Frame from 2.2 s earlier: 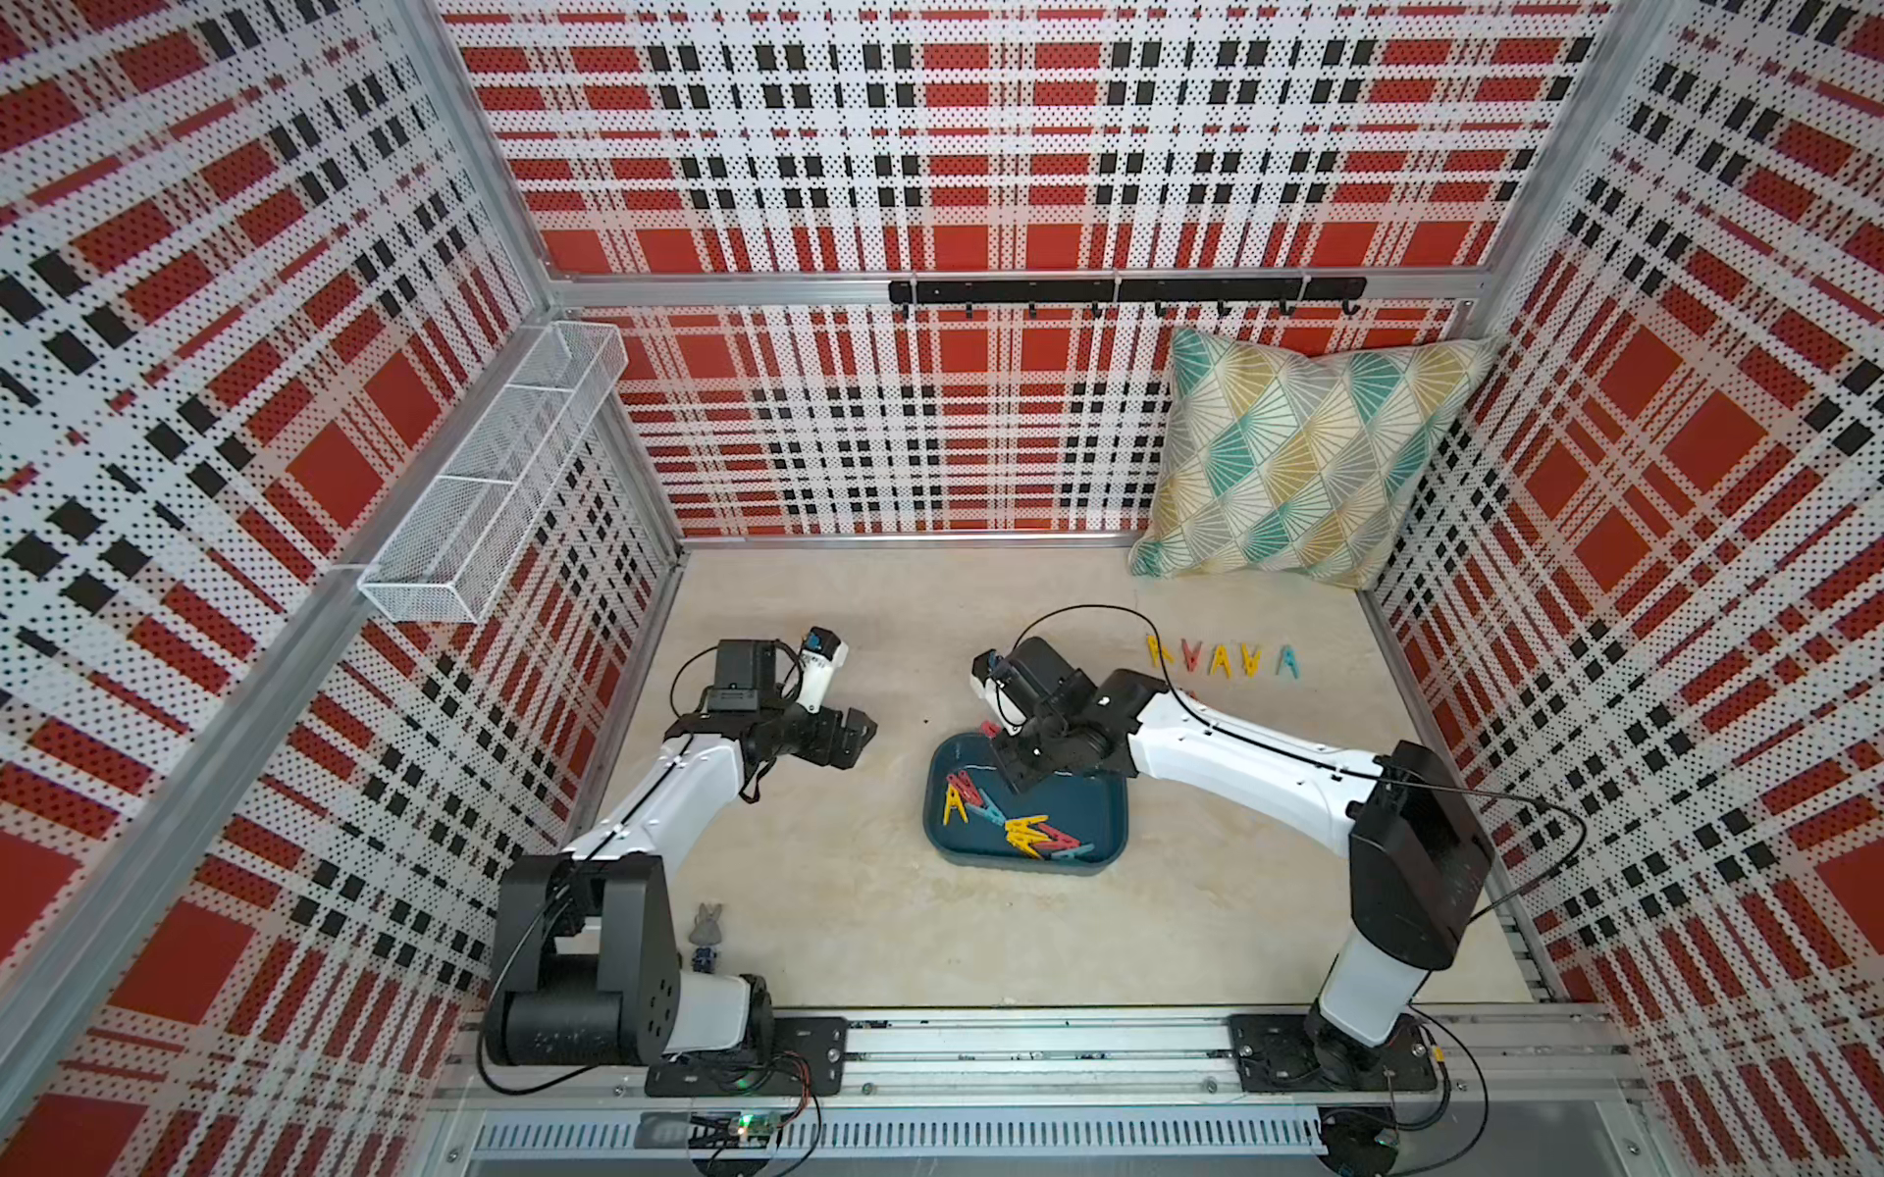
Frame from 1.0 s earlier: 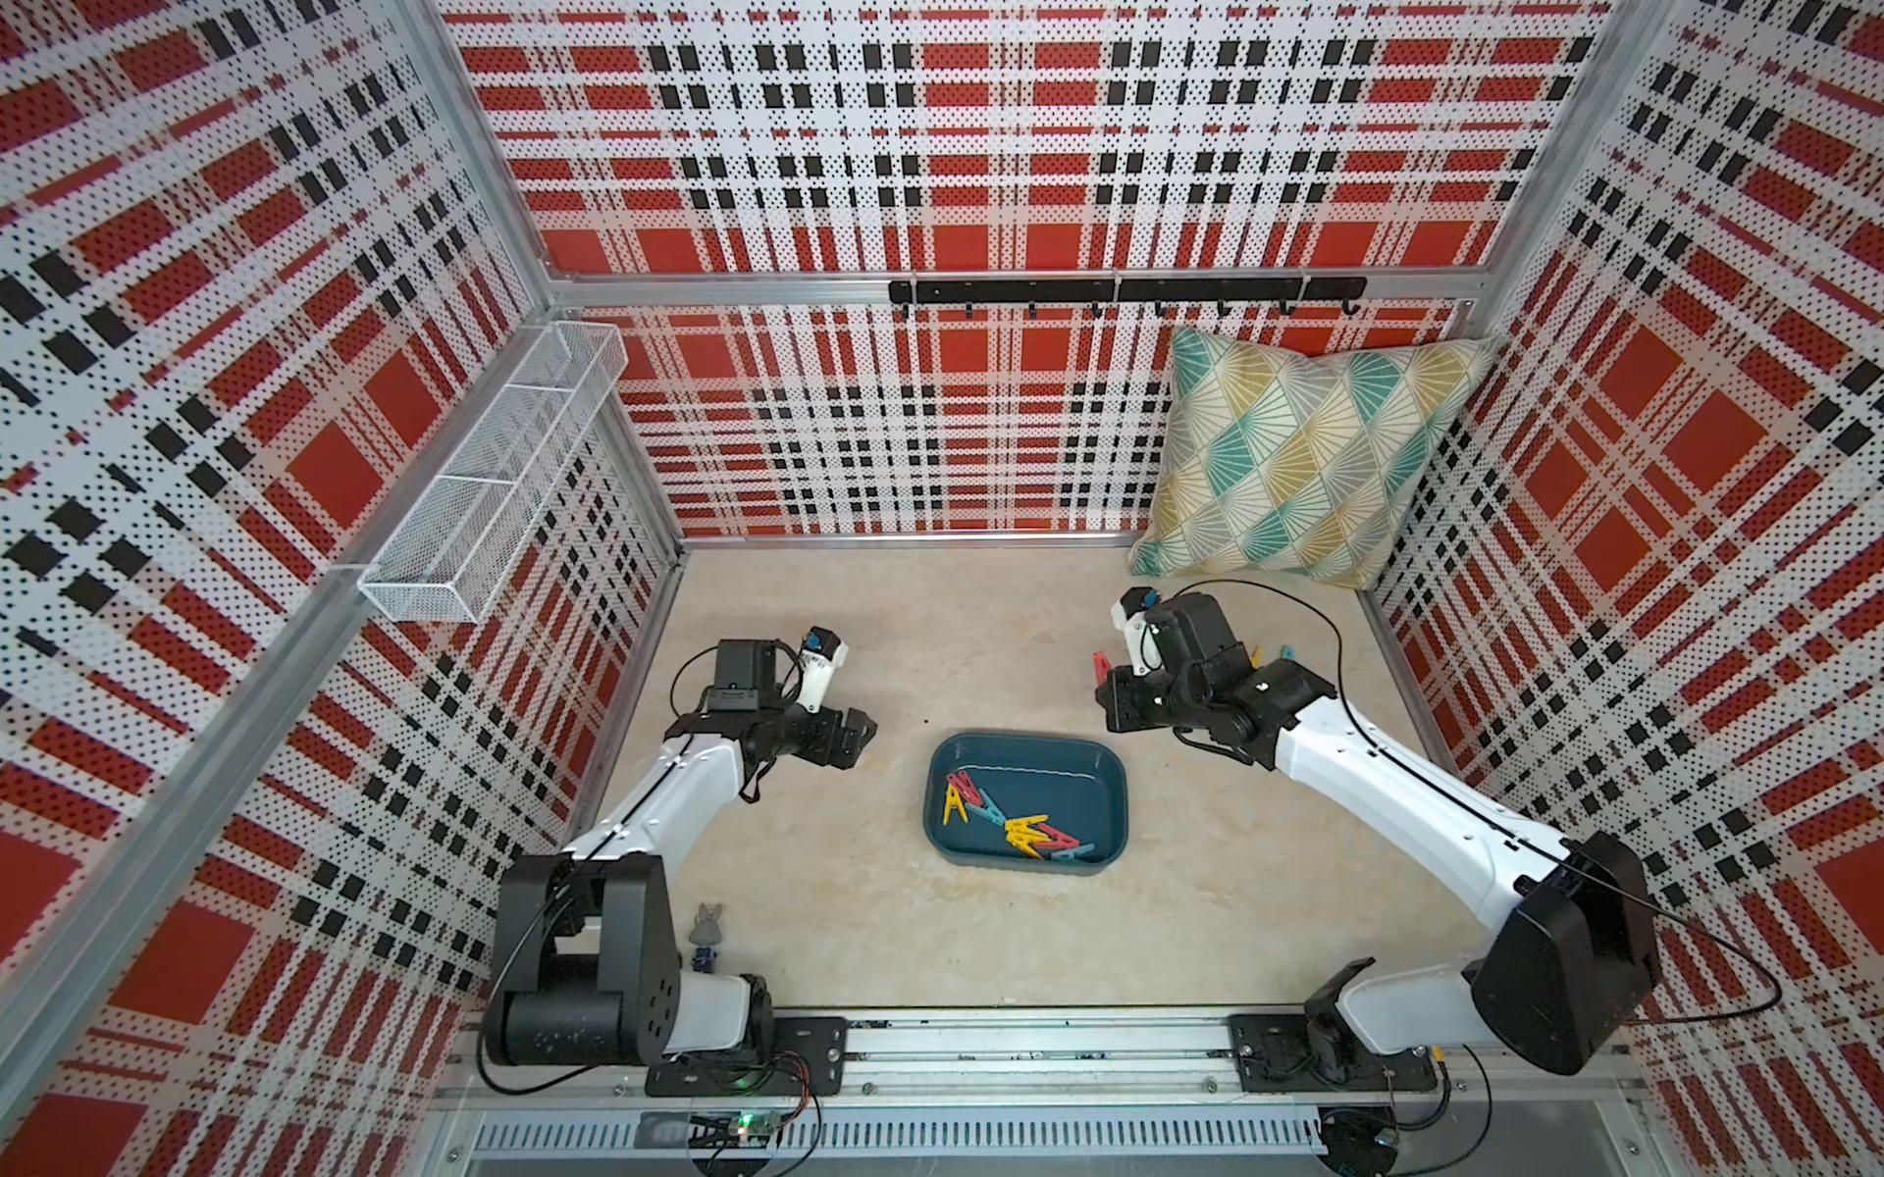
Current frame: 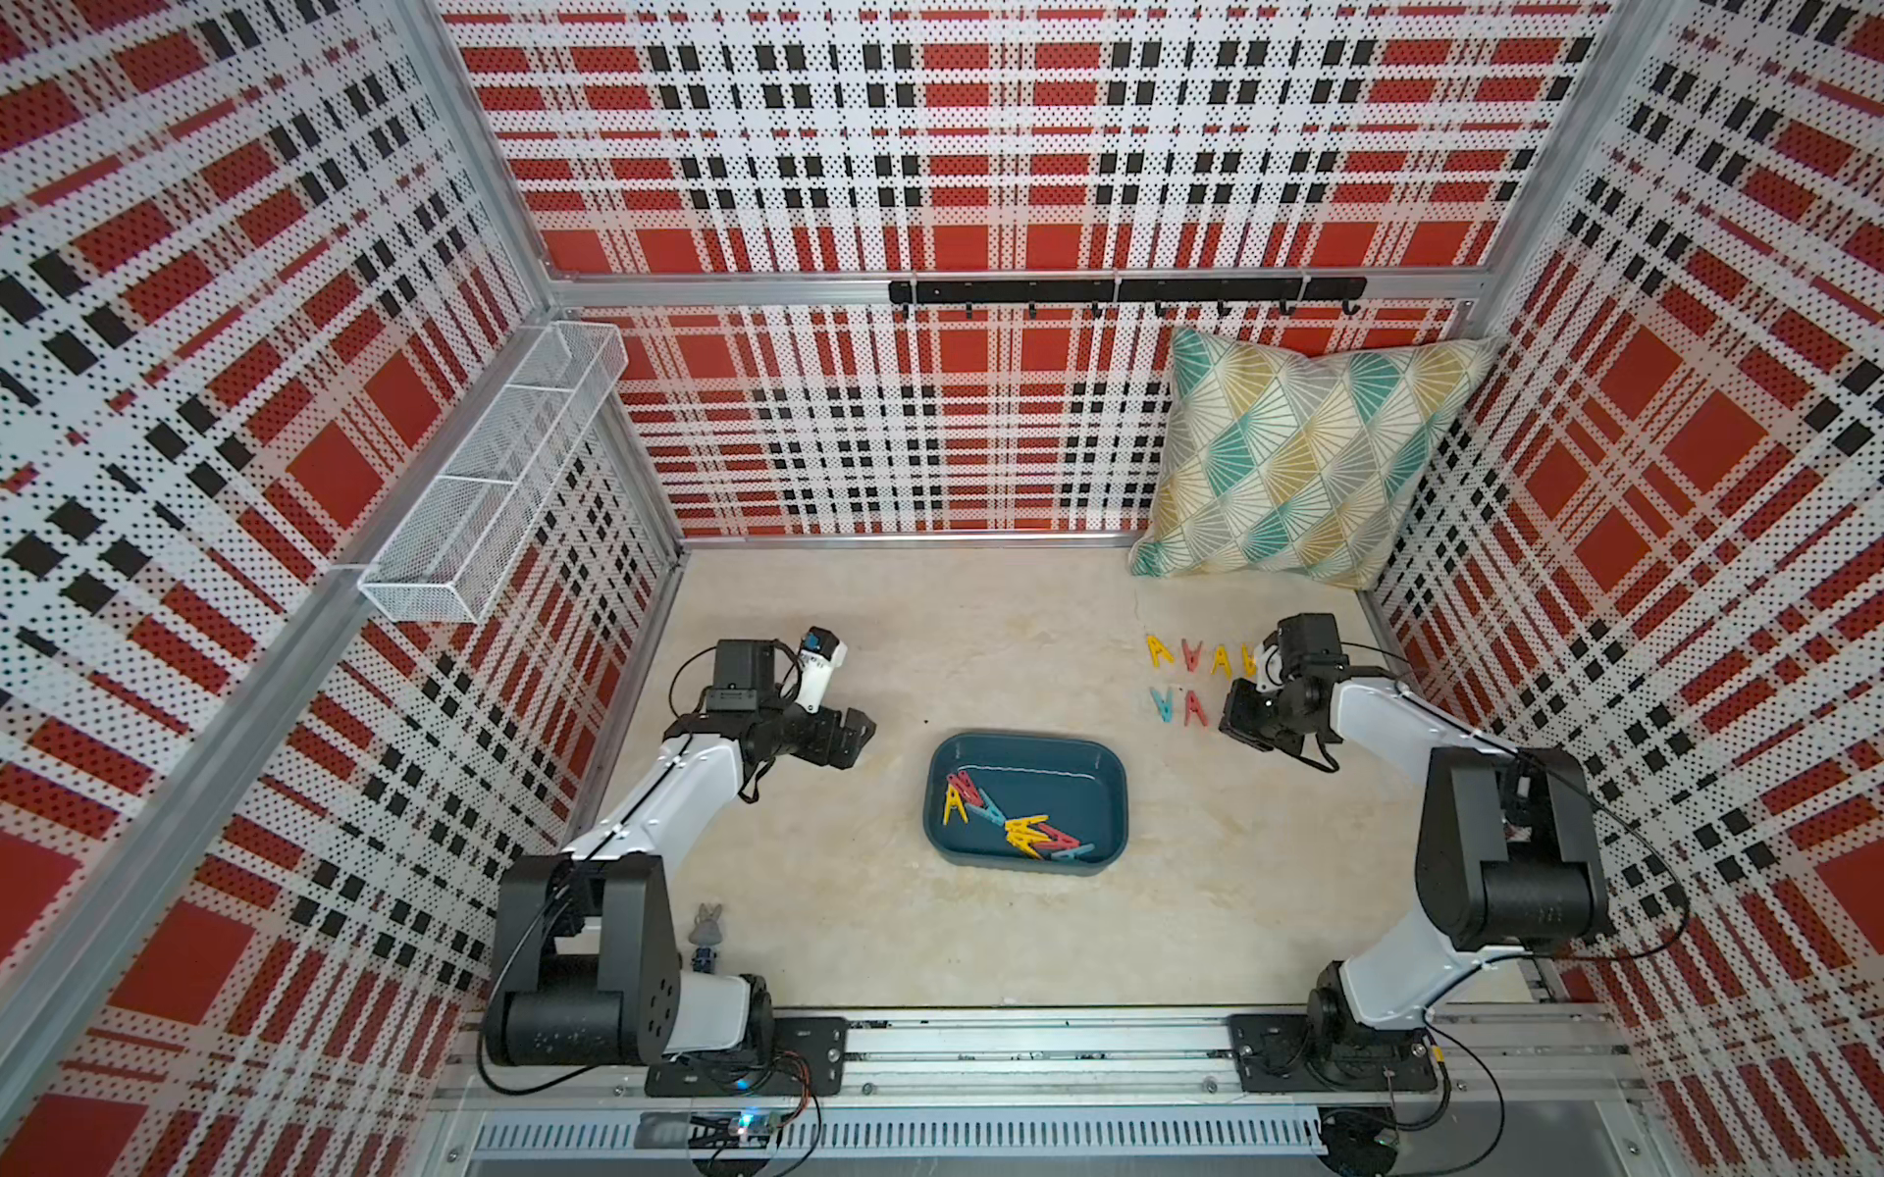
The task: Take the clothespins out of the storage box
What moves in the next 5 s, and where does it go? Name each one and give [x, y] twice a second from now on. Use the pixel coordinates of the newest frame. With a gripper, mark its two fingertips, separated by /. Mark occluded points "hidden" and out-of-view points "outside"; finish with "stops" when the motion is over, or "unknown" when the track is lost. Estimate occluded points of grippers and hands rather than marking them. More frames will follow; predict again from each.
robot's right gripper: [1223, 727]/[1225, 728] [1219, 715]/[1222, 716] [1216, 717]/[1221, 719] [1218, 700]/[1232, 705] [1149, 671]/[1168, 672] [1010, 756]/[1029, 748] [963, 777]/[979, 770] [952, 785]/[966, 779] stops

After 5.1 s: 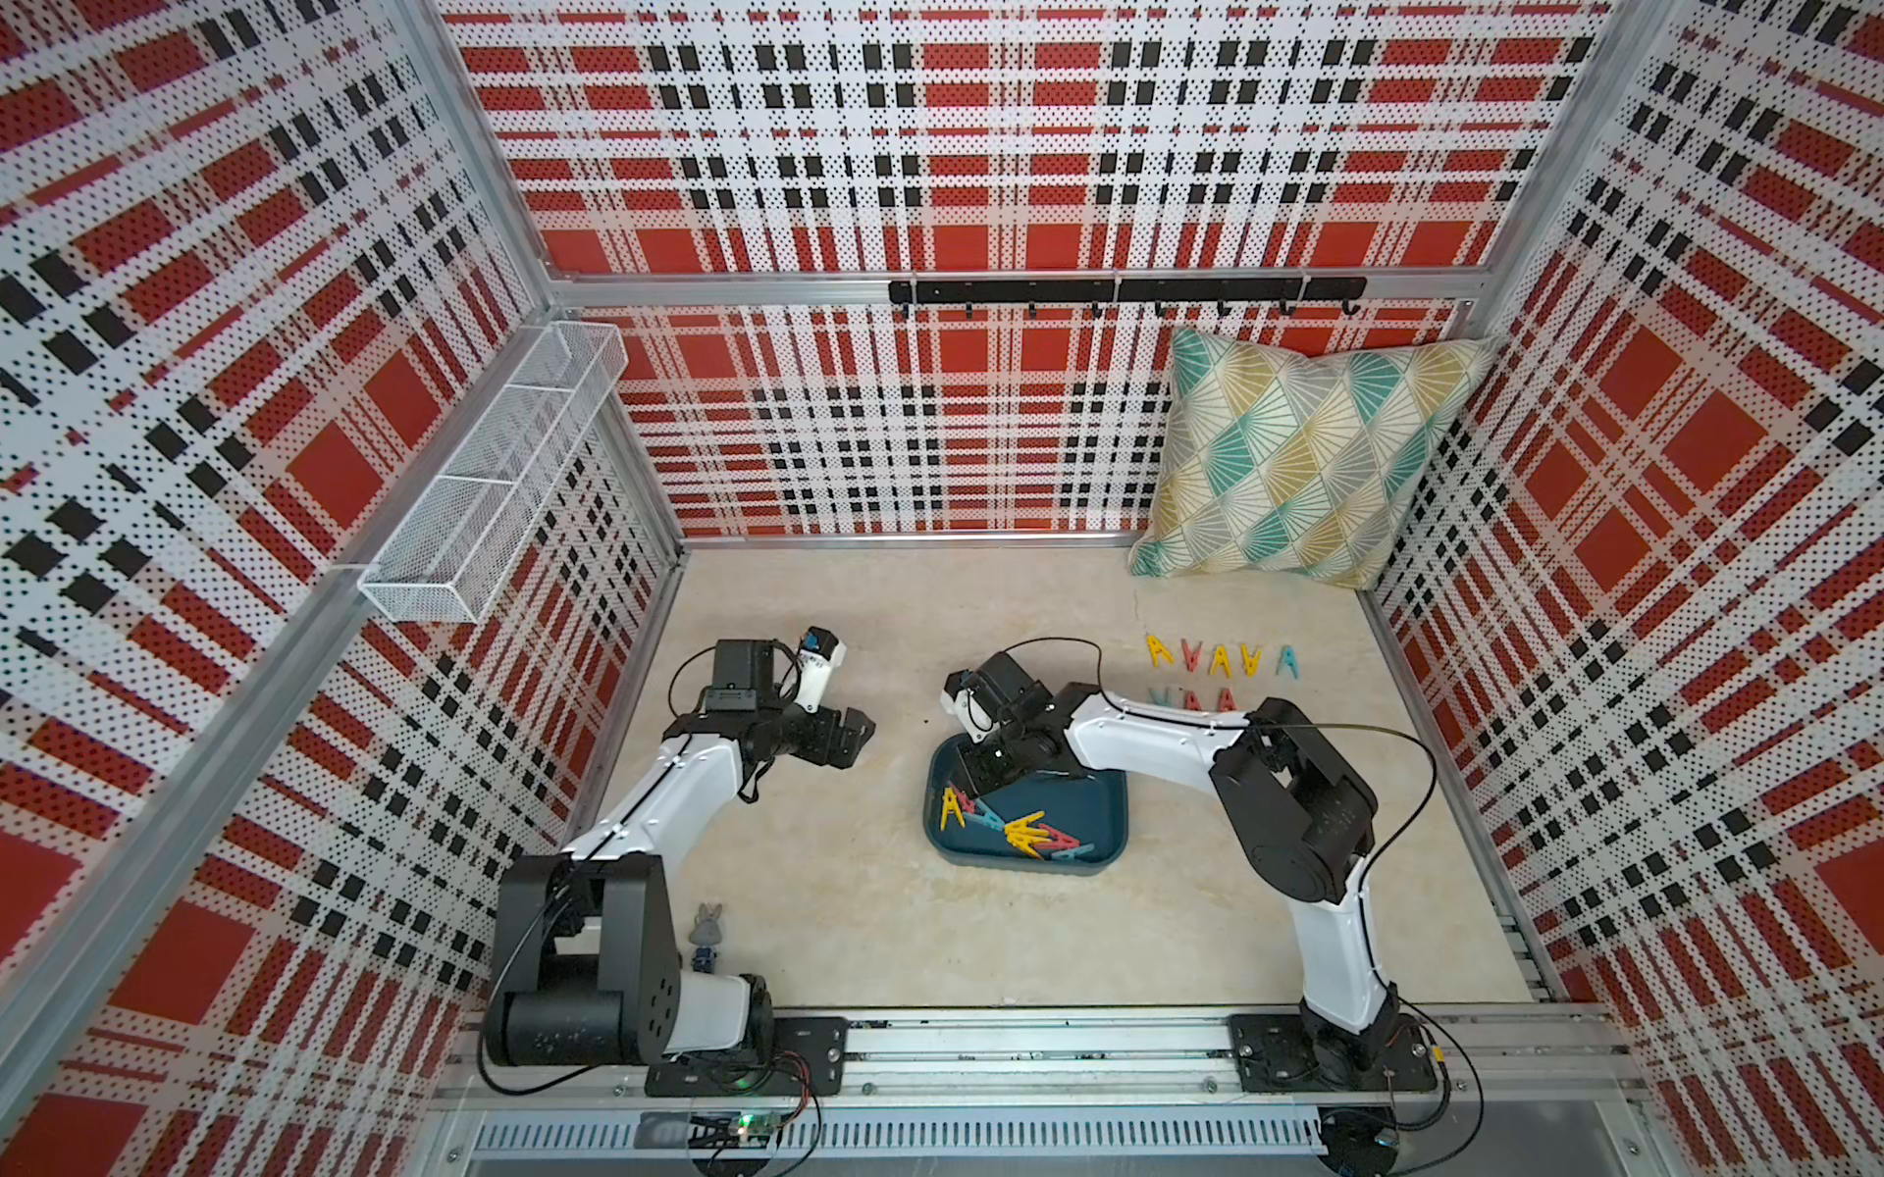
red clothespin: [969, 800] [966, 797] [966, 797] [967, 799] [972, 796] [980, 786] [1038, 752] [1186, 730] [1260, 733] [1254, 709] [1254, 709]
robot's right gripper: [956, 781]/[958, 780] [961, 770]/[973, 766] [959, 783]/[976, 778] [958, 776]/[973, 773] [967, 775]/[971, 774] [970, 759]/[973, 758] [1023, 706]/[1027, 706] [1191, 707]/[1194, 707] [1269, 717]/[1273, 718] [1263, 695]/[1266, 696] [1259, 696]/[1263, 697]

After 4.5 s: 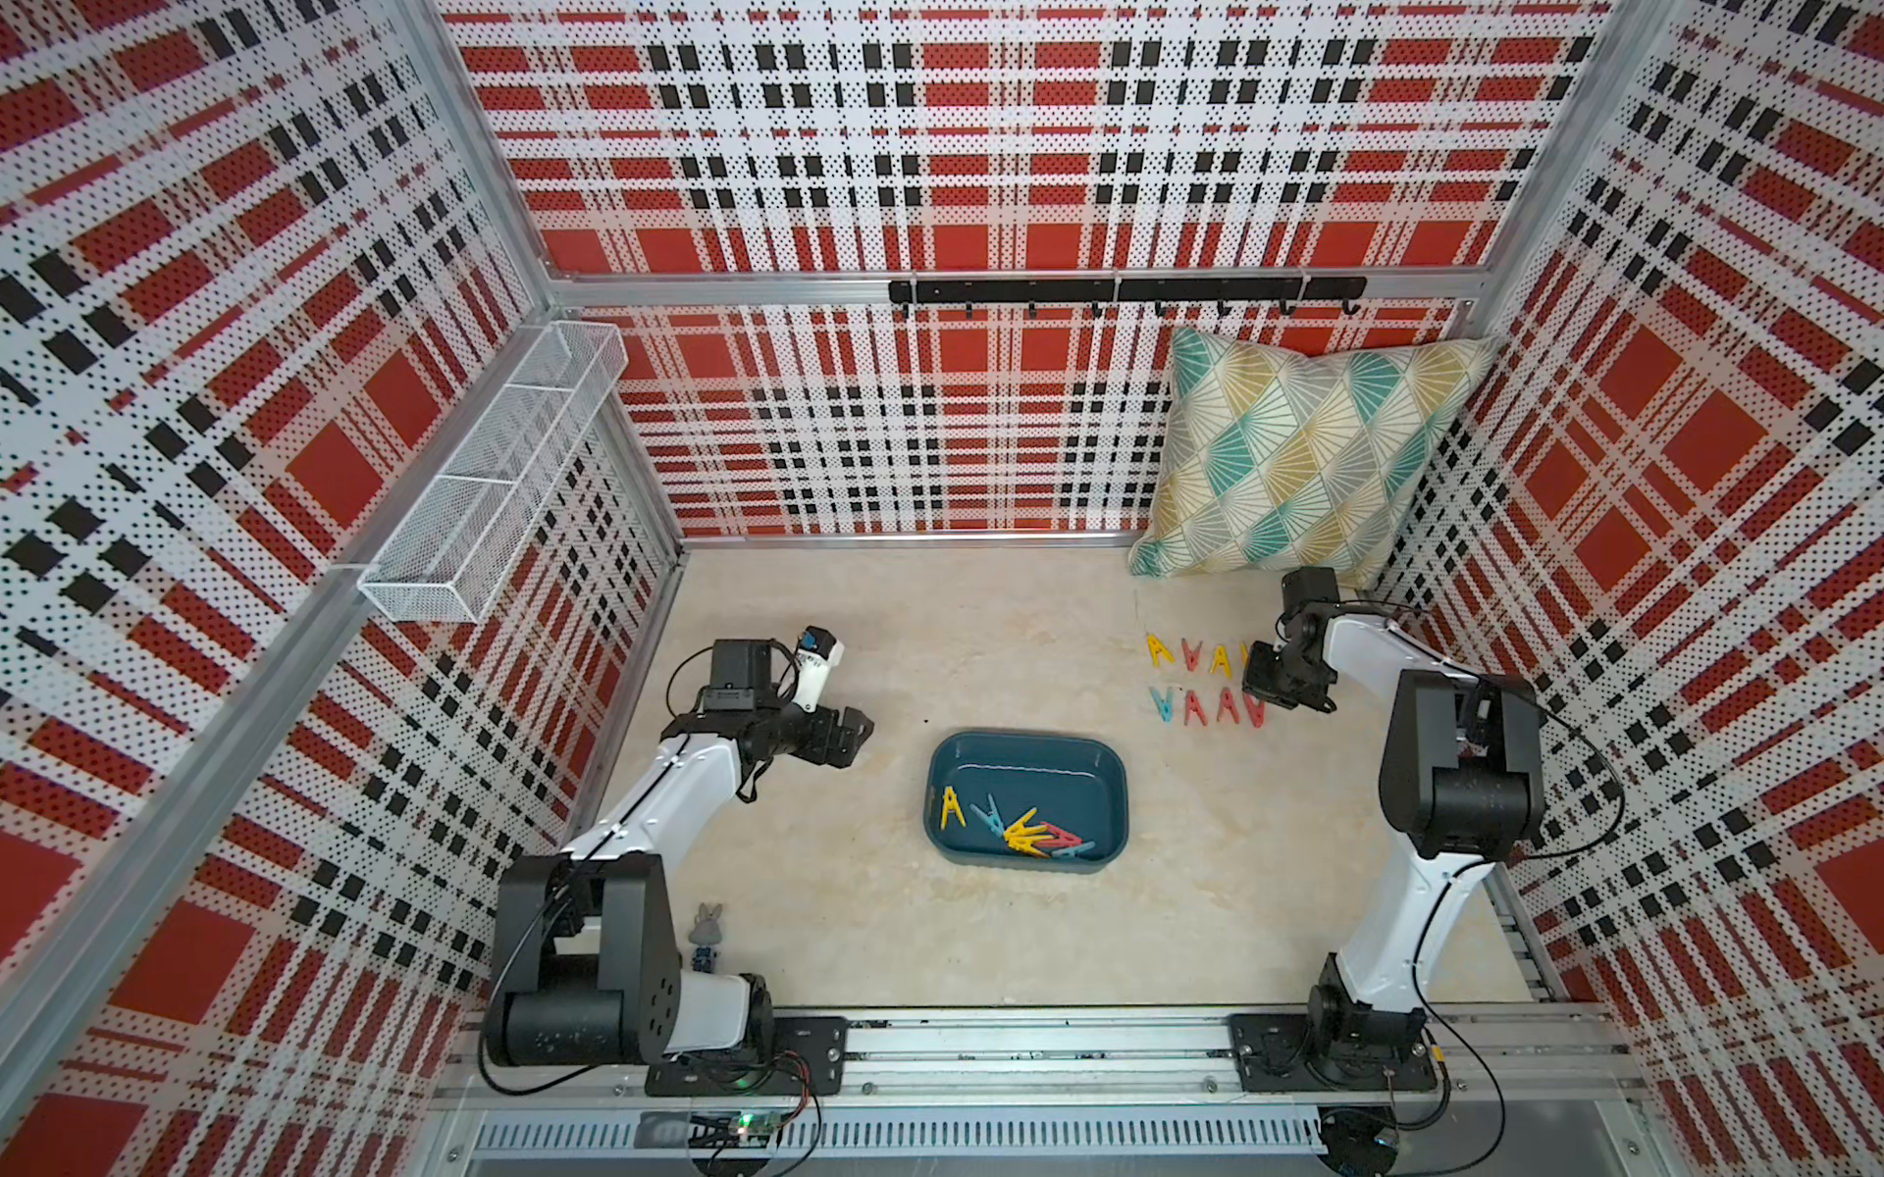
teal clothespin: [989, 815] [989, 815] [989, 815] [989, 815] [989, 815] [989, 815] [989, 815] [989, 815] [998, 818] [1007, 794] [1054, 750]
robot's right gripper: [1263, 695]/[1266, 696] [1259, 696]/[1263, 697] [1257, 683]/[1274, 688] [1203, 653]/[1225, 656] [1049, 729]/[1070, 721] [981, 818]/[1006, 801] [974, 797]/[995, 785] [985, 806]/[1005, 796] [992, 800]/[996, 798] [1000, 772]/[1004, 771] [1046, 722]/[1051, 721]

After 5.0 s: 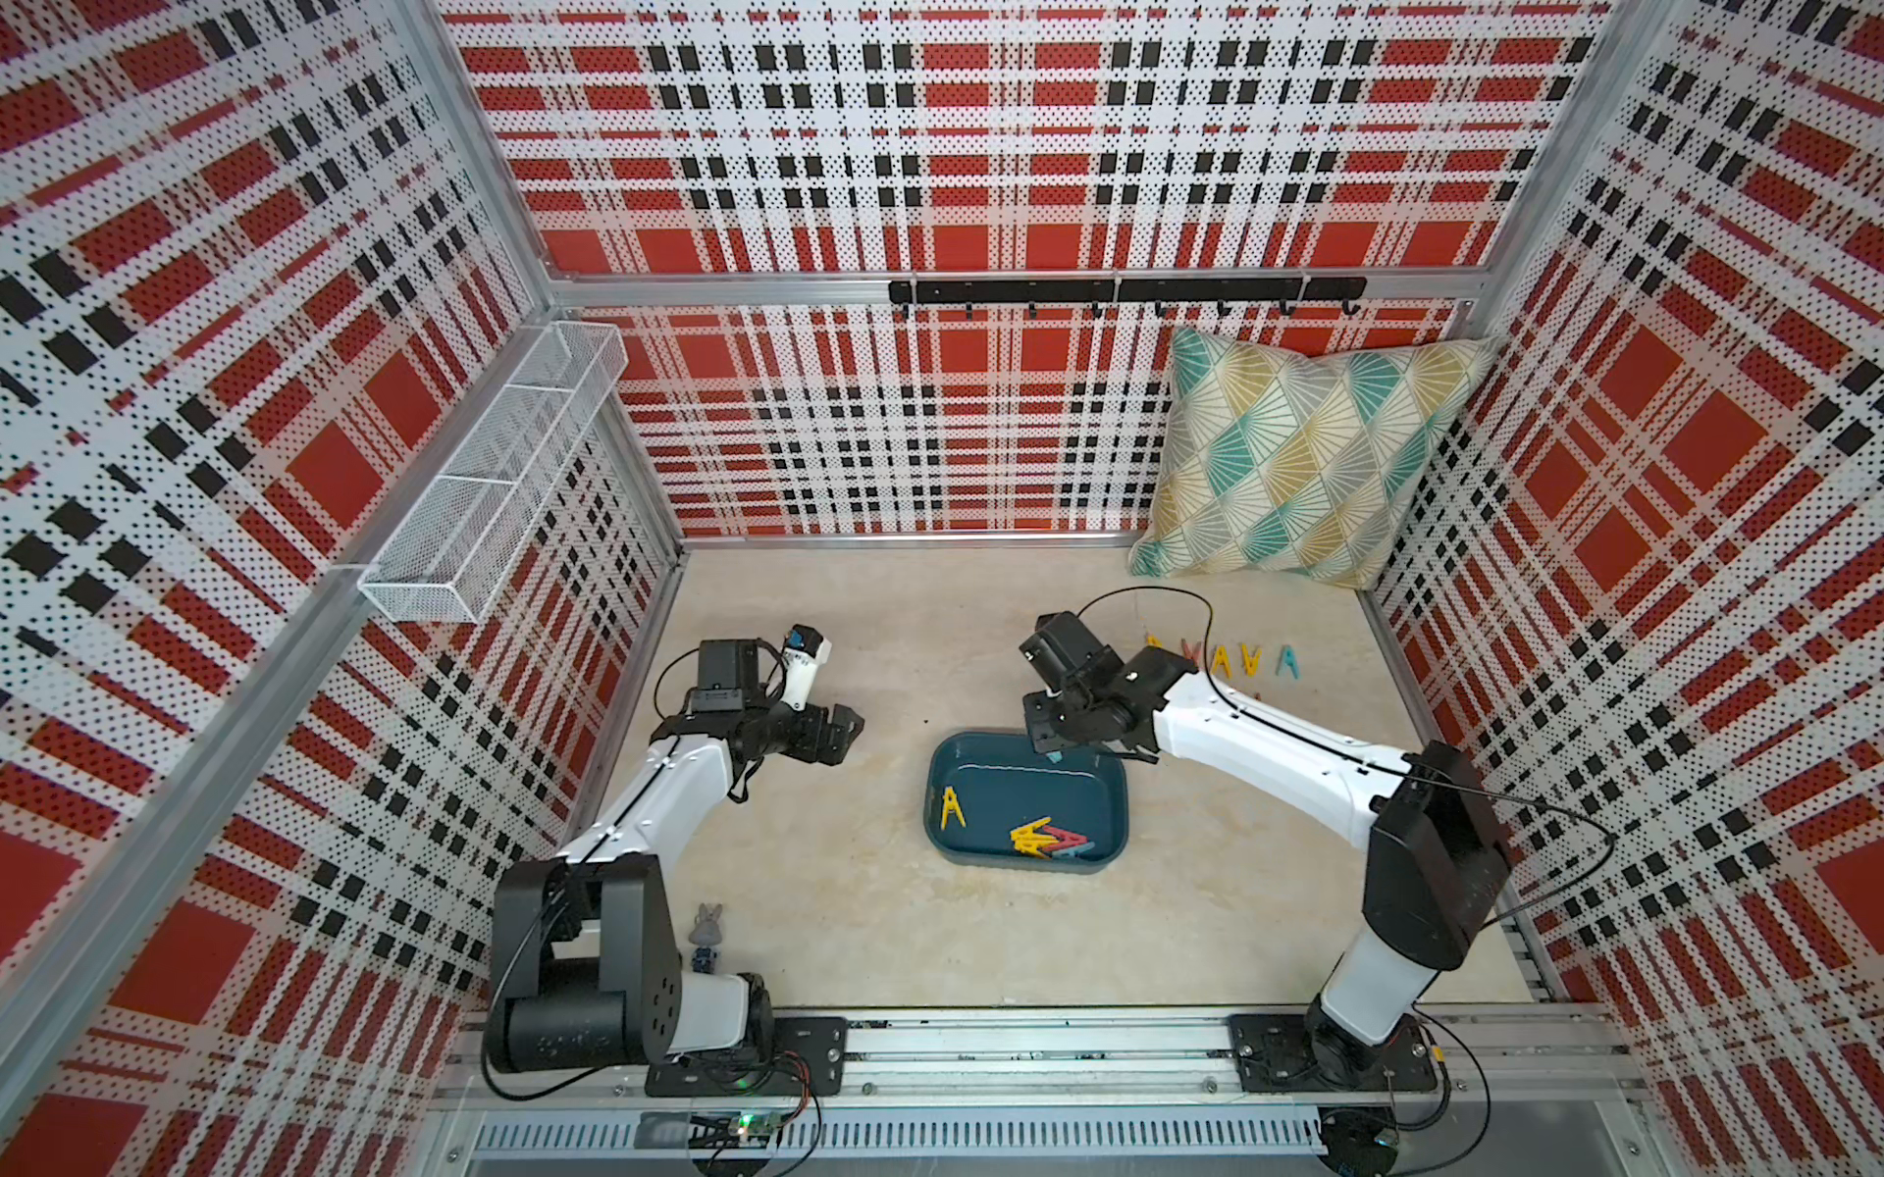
teal clothespin: [1054, 750] [1157, 733] [1251, 744] [1298, 744] [1294, 726] [1286, 712] stops
robot's left gripper: [805, 709]/[860, 725] [805, 709]/[861, 725] [806, 709]/[861, 725] [806, 709]/[861, 725] [806, 709]/[861, 725] [806, 709]/[861, 725] [806, 709]/[861, 725] [796, 701]/[854, 718] [891, 715]/[939, 752] [844, 706]/[896, 728] [847, 709]/[898, 731]
robot's right gripper: [1046, 722]/[1051, 721] [1157, 711]/[1162, 712] [1254, 725]/[1259, 726] [1308, 731]/[1312, 732] [1299, 709]/[1304, 710] [1296, 698]/[1301, 699] [1291, 697]/[1311, 703] [1196, 650]/[1224, 654] [1016, 772]/[1042, 766] [961, 791]/[988, 785] [951, 804]/[979, 799]

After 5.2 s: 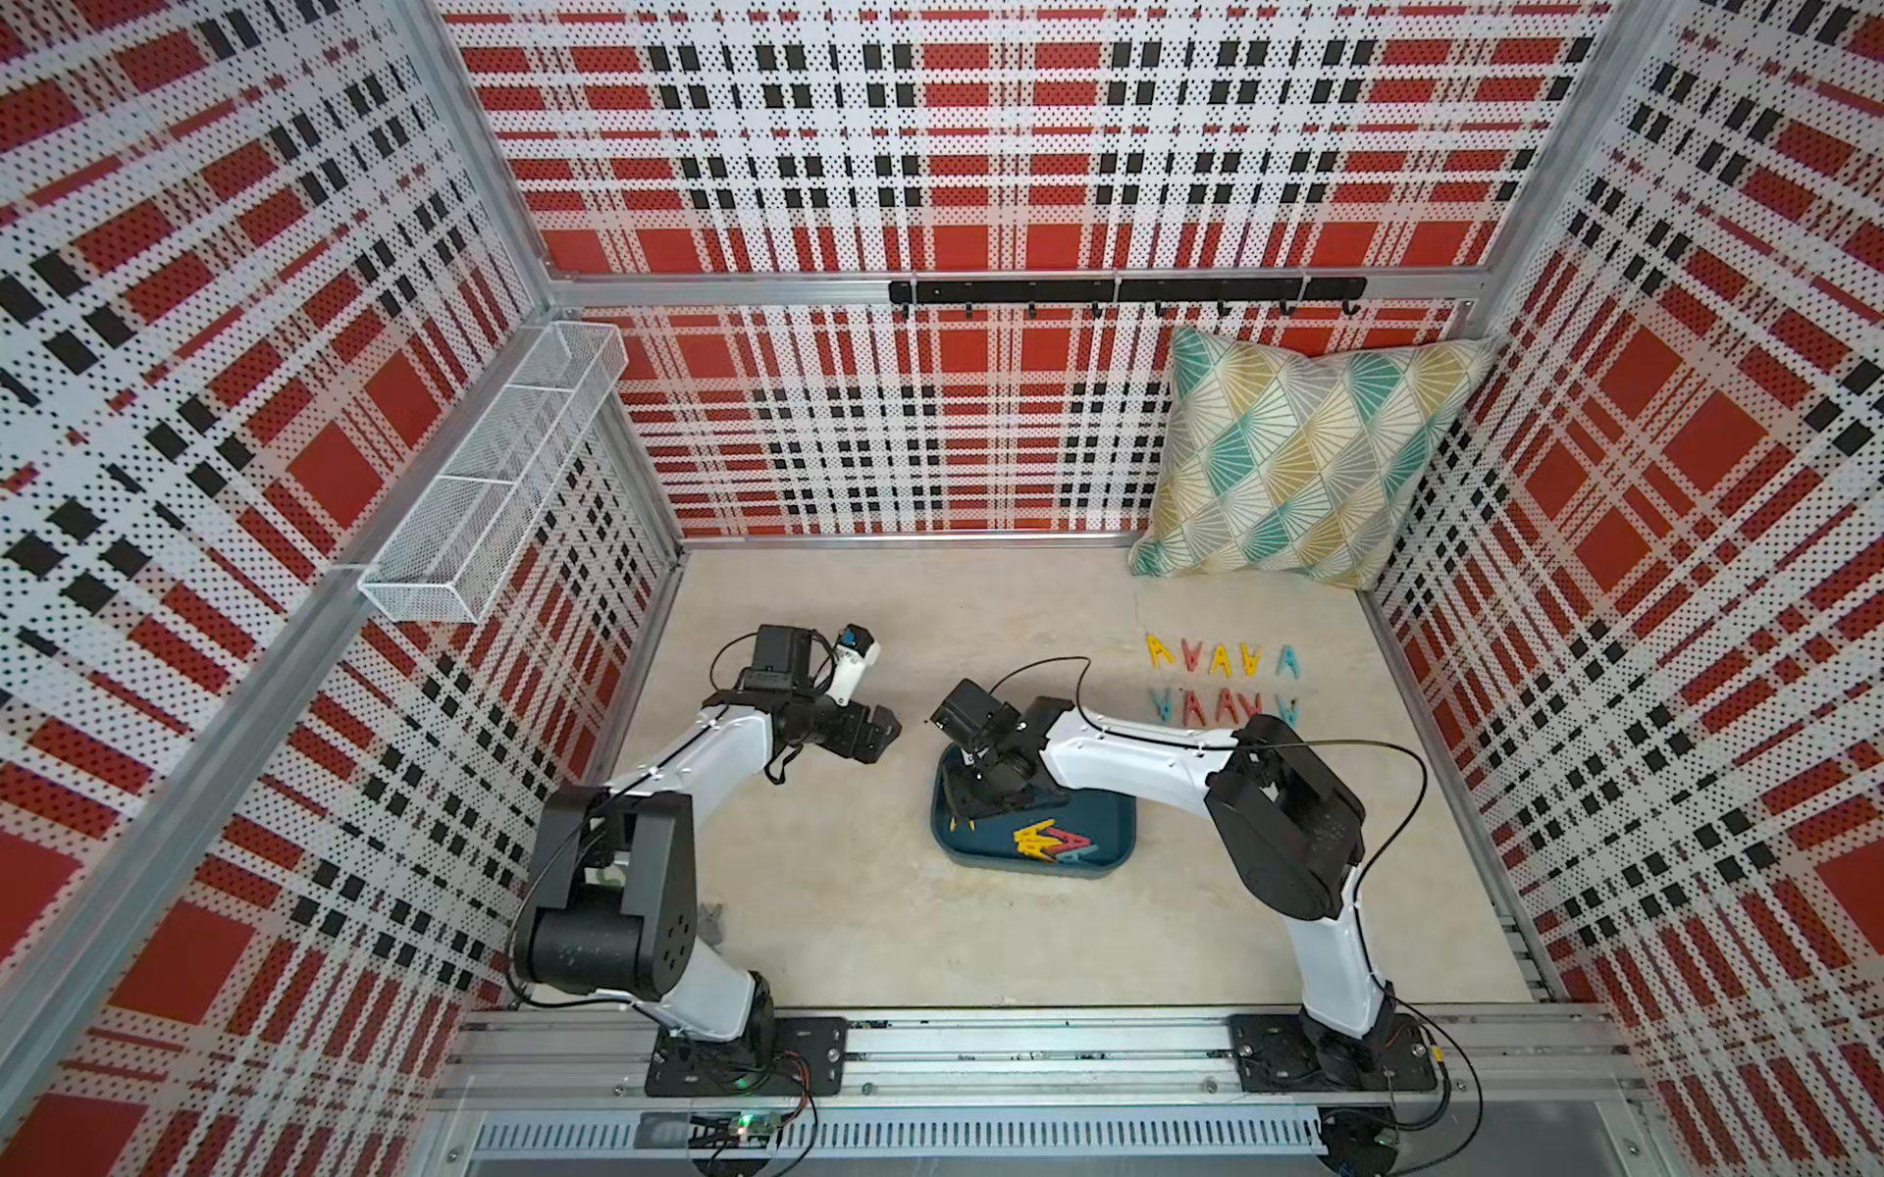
yellow clothespin: [963, 812] [964, 811] [966, 809] [970, 809] [980, 811] [986, 815] [986, 803] [986, 794] hidden [1172, 754] [1172, 763]
robot's right gripper: [950, 809]/[979, 804] [962, 807]/[981, 804] [967, 798]/[978, 796] [972, 794]/[983, 791] [972, 799]/[993, 795] [975, 805]/[1004, 799] [986, 800]/[1001, 796] [996, 747]/[1011, 746] [1129, 700]/[1144, 703] [1163, 757]/[1177, 761] [1163, 754]/[1177, 757]

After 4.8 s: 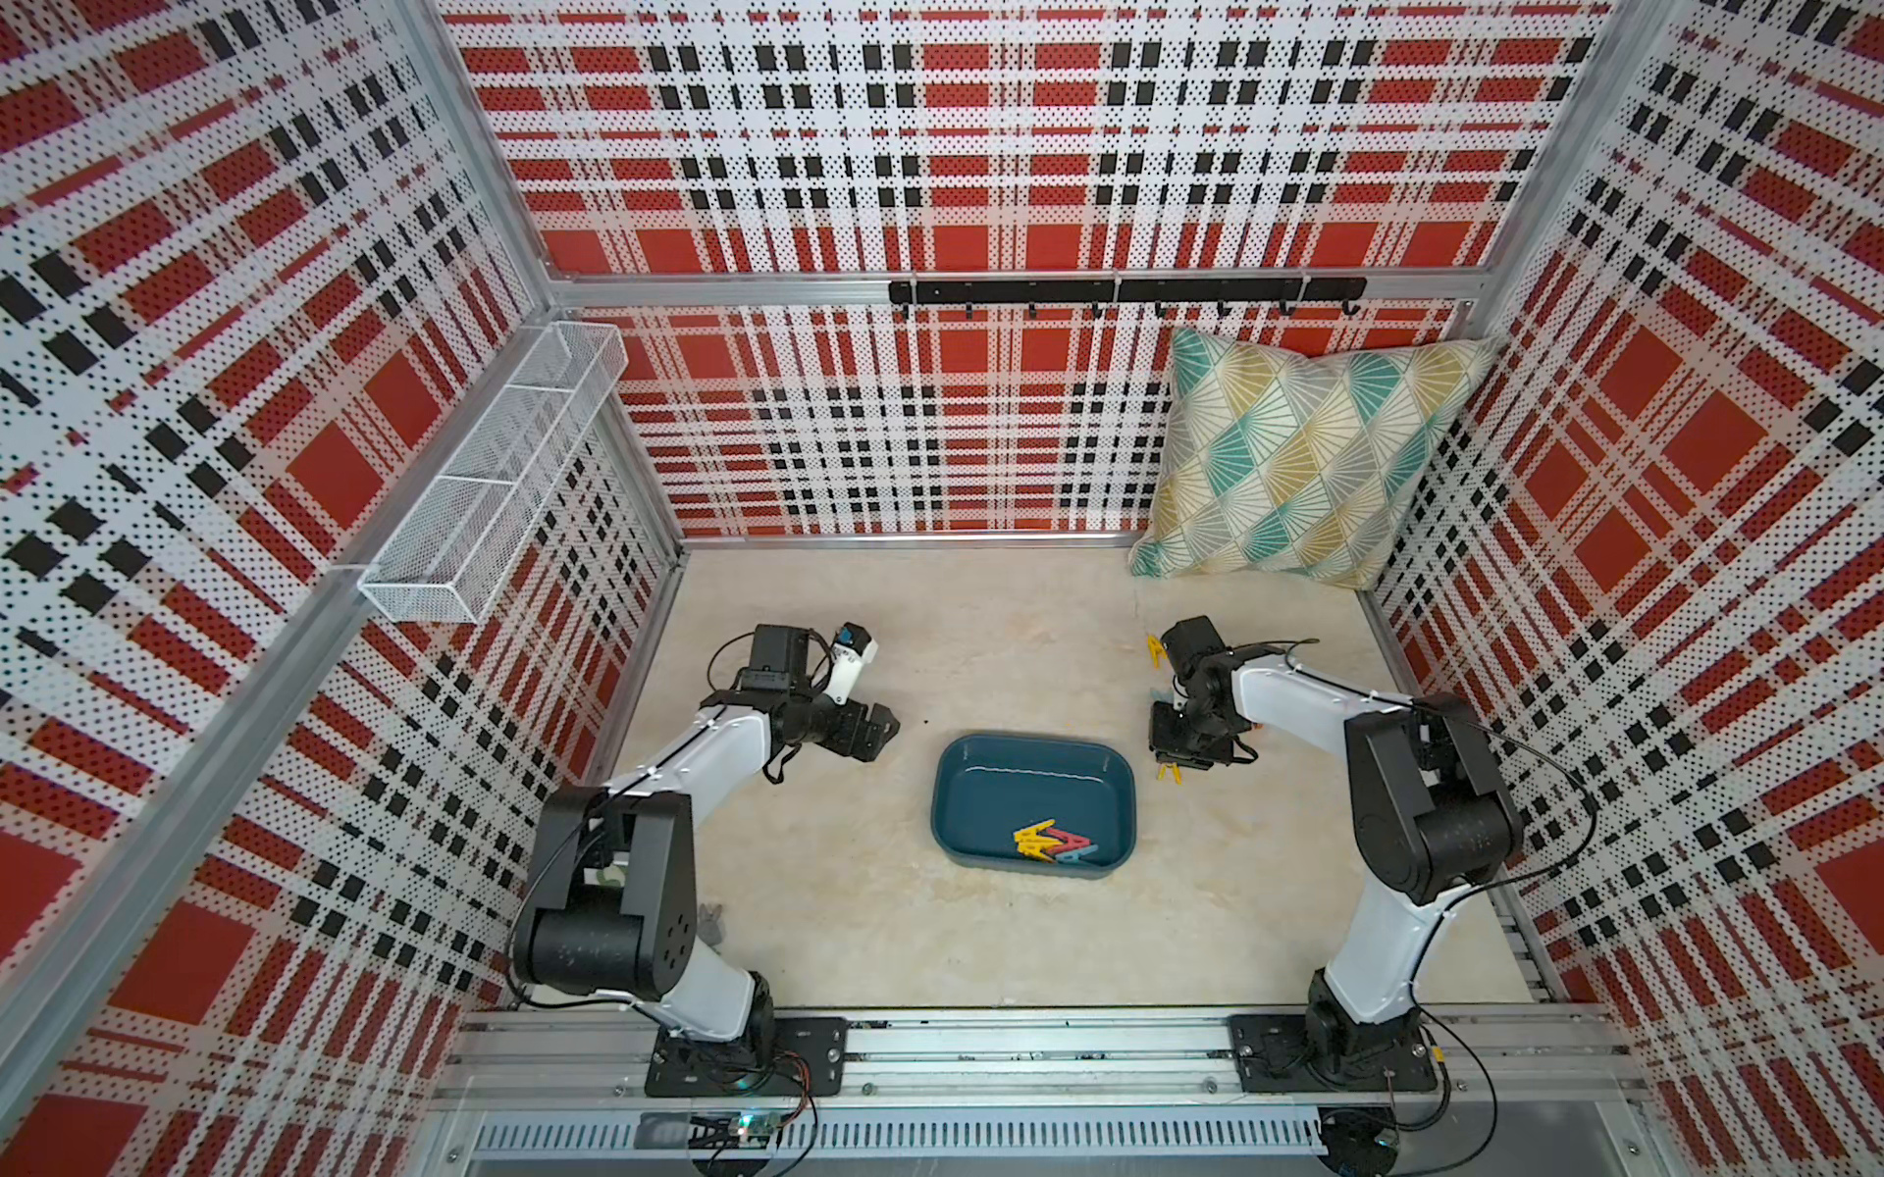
yellow clothespin: [1036, 833] [1036, 833] [1036, 833] [1036, 833] [1033, 830] [1029, 823] [1016, 818] [991, 809] [1002, 774] [994, 762] [992, 762]
yellow clothespin: [1033, 847] [1033, 847] [1033, 847] [1033, 847] [1030, 844] [1027, 834] [1025, 823] [1020, 806] [1029, 769] [1018, 753] [1013, 753]
red clothespin: [1069, 842] [1069, 842] [1069, 842] [1069, 842] [1065, 840] [1061, 834] [1058, 824] [1053, 809] [1064, 770] [1057, 750] hidden
teal clothespin: [1077, 853] [1077, 853] [1077, 853] [1077, 853] [1074, 852] [1070, 843] [1069, 832] [1070, 820] [1080, 777] [1074, 756] hidden
robot's left gripper: [845, 707]/[896, 728] [845, 707]/[896, 728] [872, 686]/[919, 722] [946, 712]/[971, 746] [966, 732]/[973, 742] [963, 737]/[967, 741] [952, 770]/[956, 773] [942, 781]/[947, 784] [953, 747]/[957, 751] [924, 729]/[949, 750] [882, 678]/[917, 697]
robot's right gripper: [1163, 758]/[1177, 761] [1159, 751]/[1180, 756] [1171, 723]/[1203, 729] [1187, 706]/[1220, 714] [1184, 712]/[1216, 719] [1171, 713]/[1201, 719] [1141, 715]/[1170, 720] [1131, 715]/[1159, 720] [1097, 718]/[1127, 719] [1057, 734]/[1086, 730] [999, 766]/[1025, 758]

